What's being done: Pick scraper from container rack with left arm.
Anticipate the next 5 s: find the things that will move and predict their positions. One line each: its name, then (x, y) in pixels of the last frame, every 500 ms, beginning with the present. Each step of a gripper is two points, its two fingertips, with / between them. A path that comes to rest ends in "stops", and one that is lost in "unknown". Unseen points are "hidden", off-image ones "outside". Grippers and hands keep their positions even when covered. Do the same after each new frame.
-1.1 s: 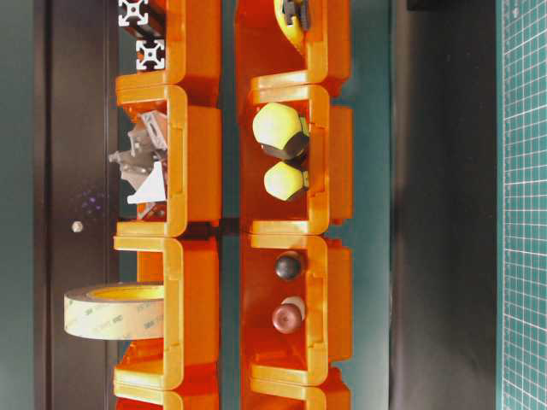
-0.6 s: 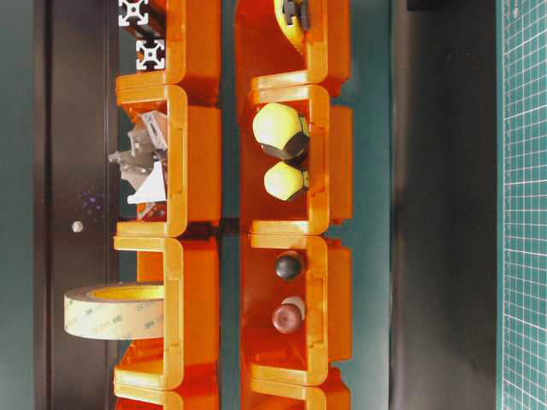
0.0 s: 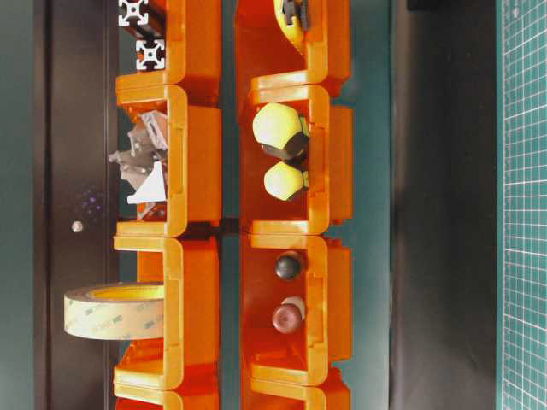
wooden-handled metal scraper: hidden hidden hidden hidden hidden hidden hidden hidden (289, 220) (416, 192) (419, 167)
black robot gripper: outside outside outside outside outside outside outside outside (190, 253)/(234, 282) (341, 212)/(383, 234) (339, 185)/(383, 204)

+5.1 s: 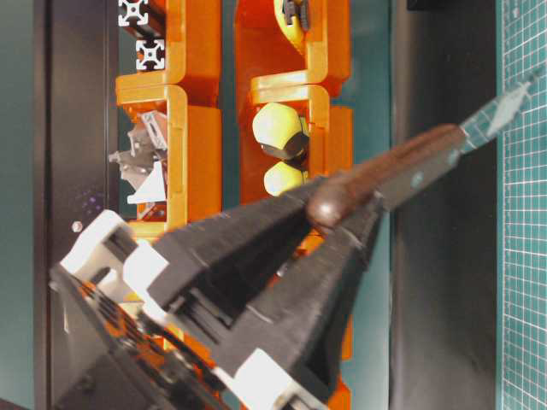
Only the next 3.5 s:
wooden-handled metal scraper: (415, 163) (445, 168) hidden hidden hidden (542, 171) stops
black robot gripper: (333, 181)/(377, 200) (305, 156)/(393, 205) (326, 249)/(413, 287) outside outside outside outside outside

